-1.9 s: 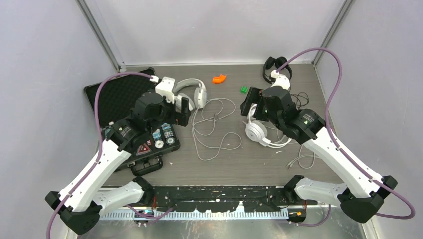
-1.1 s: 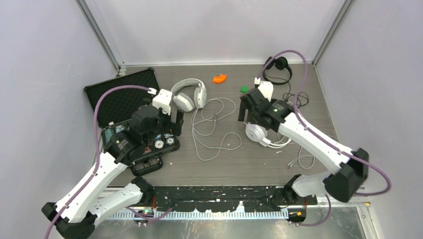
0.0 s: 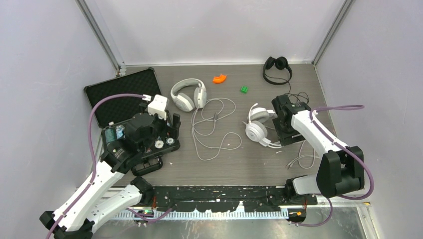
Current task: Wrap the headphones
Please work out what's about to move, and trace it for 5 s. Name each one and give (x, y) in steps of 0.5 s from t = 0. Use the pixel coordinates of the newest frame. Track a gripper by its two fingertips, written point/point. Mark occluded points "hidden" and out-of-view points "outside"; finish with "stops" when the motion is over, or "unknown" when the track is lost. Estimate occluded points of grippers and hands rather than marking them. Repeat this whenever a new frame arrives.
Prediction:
white headset with microphone and cable: (266, 127) (266, 127) (266, 127) (264, 124) (253, 120) (231, 123) (219, 133) (217, 137) (219, 139) (215, 130) (215, 122)
robot's left gripper: (159, 114)/(180, 121) (159, 114)/(180, 121) (159, 114)/(180, 121) (159, 114)/(180, 121) (163, 112)/(185, 118) (182, 101)/(202, 109) (205, 104)/(218, 119) (214, 111)/(219, 120) (210, 116)/(211, 117) (196, 102)/(198, 103) (193, 97)/(195, 98)
robot's right gripper: (278, 129)/(283, 144) (278, 133)/(282, 147) (279, 139)/(283, 150) (284, 137)/(284, 137) (278, 119)/(278, 119) (256, 116)/(256, 116) (238, 121)/(238, 121) (237, 122)/(237, 122) (236, 122)/(240, 123) (236, 109)/(246, 114) (228, 115)/(244, 120)

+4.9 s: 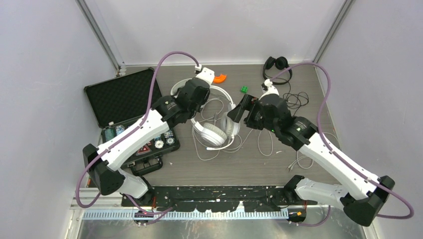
white headset with microphone and cable: (215, 121) (215, 122) (214, 123) (214, 124) (213, 125) (213, 126) (213, 128) (206, 105) (200, 85) (198, 83) (197, 79)
robot's left gripper: (193, 97)/(195, 98) (194, 99)/(195, 99) (194, 105)/(206, 110) (195, 102)/(209, 111) (197, 100)/(210, 111) (199, 101)/(208, 111) (198, 103)/(199, 104) (173, 85)/(175, 85) (170, 76)/(172, 76) (175, 83)/(176, 83) (171, 75)/(173, 75)
robot's right gripper: (229, 114)/(245, 119) (229, 121)/(235, 123) (231, 124)/(239, 126) (230, 125)/(238, 127) (229, 126)/(236, 127) (228, 127)/(236, 128) (224, 126)/(237, 127) (228, 111)/(242, 107) (226, 125)/(238, 116) (223, 123)/(232, 113) (220, 127)/(227, 119)

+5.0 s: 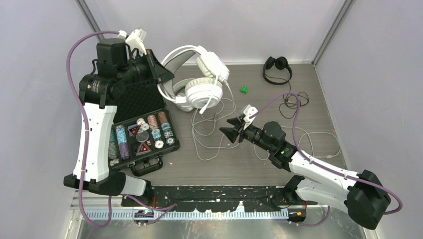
white headset with microphone and cable: (198, 79) (194, 75) (205, 93) (209, 122) (212, 146) (205, 144) (203, 138) (202, 132) (199, 129) (195, 128) (196, 135)
robot's left gripper: (172, 75)/(173, 75) (176, 71)/(177, 71) (198, 87)/(198, 87) (210, 107)/(211, 107) (207, 126)/(208, 126) (194, 115)/(194, 116) (188, 109)/(189, 110) (182, 106)/(184, 107) (175, 104)/(177, 104) (171, 102)/(173, 103) (176, 111)/(178, 112)
robot's right gripper: (220, 128)/(227, 120) (222, 124)/(222, 124) (215, 120)/(215, 120) (215, 116)/(215, 116) (224, 109)/(224, 109) (231, 112)/(231, 112) (221, 118)/(221, 118) (217, 112)/(217, 112) (212, 110)/(212, 110) (216, 111)/(216, 111) (207, 103)/(207, 103)

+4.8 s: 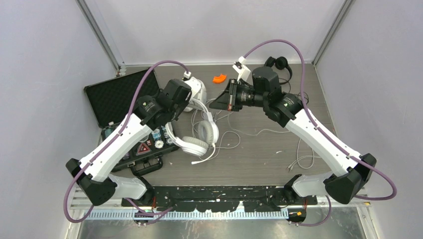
white headset with microphone and cable: (193, 130) (202, 145) (206, 136) (205, 124) (207, 111) (217, 113) (227, 123) (232, 107) (223, 128) (213, 142) (206, 137)
robot's left gripper: (173, 106)/(174, 107) (185, 118)/(186, 119) (185, 115)/(186, 116) (184, 109)/(185, 110) (185, 97)/(186, 97) (201, 96)/(202, 96) (217, 113)/(218, 113) (220, 94)/(221, 94) (222, 115)/(223, 116) (195, 122)/(196, 123) (182, 116)/(183, 116)
robot's right gripper: (210, 106)/(210, 106) (210, 95)/(210, 95) (208, 99)/(208, 99) (208, 97)/(208, 97) (228, 94)/(228, 94) (223, 84)/(223, 84) (220, 81)/(220, 81) (216, 82)/(216, 82) (219, 80)/(219, 80) (223, 86)/(223, 86) (215, 98)/(215, 98)

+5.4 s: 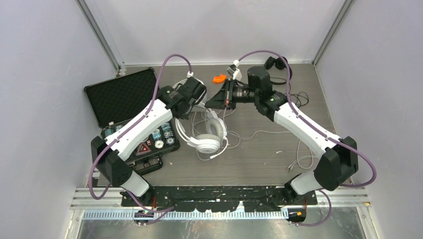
white headset with microphone and cable: (204, 131) (201, 118) (199, 107) (198, 95) (200, 89) (203, 85) (203, 83) (203, 80) (204, 76) (202, 70) (203, 75)
robot's left gripper: (177, 113)/(178, 113) (169, 102)/(171, 102) (167, 99)/(168, 99) (170, 97)/(171, 97) (174, 94)/(175, 93) (175, 91)/(176, 91) (175, 91)/(176, 90) (176, 88)/(177, 88) (176, 86)/(178, 85) stops
robot's right gripper: (206, 105)/(206, 105) (198, 105)/(198, 105) (193, 104)/(193, 104) (187, 115)/(188, 115) (193, 115)/(194, 115) (193, 120)/(194, 120) (193, 123)/(195, 121) (194, 132)/(196, 129) (197, 135)/(197, 135) (196, 140)/(196, 140) (203, 134)/(203, 134)

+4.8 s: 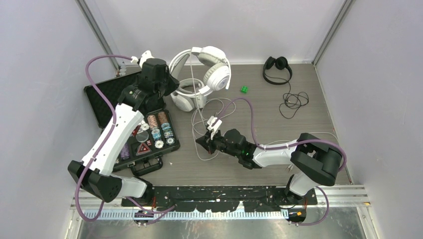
white headset with microphone and cable: (202, 71) (205, 82) (206, 83) (193, 72) (185, 69) (198, 77) (205, 99) (201, 121) (197, 134) (195, 131) (197, 124)
robot's left gripper: (175, 82)/(177, 81) (176, 89)/(177, 89) (182, 92)/(183, 91) (167, 85)/(168, 84) (157, 82)/(159, 81) (171, 81)/(172, 80) (188, 100)/(189, 100) (194, 107)/(194, 108) (190, 103)/(191, 104) (183, 99)/(184, 100) (176, 99)/(178, 100)
robot's right gripper: (197, 139)/(197, 139) (210, 130)/(210, 130) (215, 125)/(215, 125) (215, 125)/(215, 125) (216, 126)/(216, 126) (216, 126)/(216, 126) (220, 116)/(220, 116) (225, 114)/(225, 114) (229, 125)/(229, 125) (220, 125)/(220, 125) (212, 116)/(212, 116)

